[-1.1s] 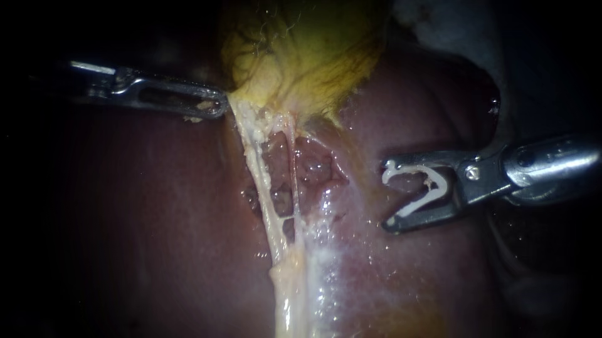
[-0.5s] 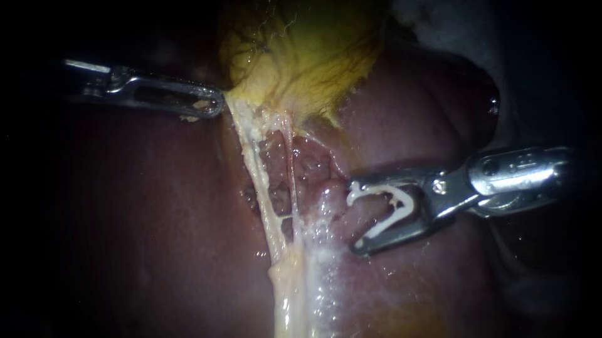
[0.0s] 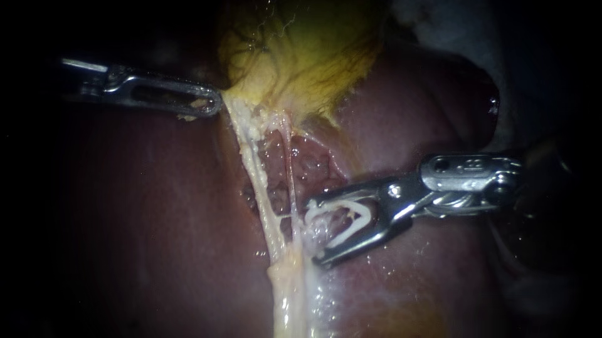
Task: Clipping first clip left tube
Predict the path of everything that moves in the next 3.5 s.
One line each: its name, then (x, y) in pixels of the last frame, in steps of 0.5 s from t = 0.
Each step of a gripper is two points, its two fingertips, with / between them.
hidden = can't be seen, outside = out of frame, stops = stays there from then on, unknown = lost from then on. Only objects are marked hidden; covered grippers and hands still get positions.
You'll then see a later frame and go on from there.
white surgical clip: (339, 228) (318, 234) (306, 232) (299, 225) (284, 232) (278, 244) (273, 247) (268, 246)
right gripper: (307, 203)/(315, 263) (289, 212)/(298, 265) (276, 214)/(288, 261) (266, 212)/(281, 254) (254, 218)/(273, 264) (243, 232)/(268, 277) (238, 242)/(254, 275) (235, 250)/(241, 266)

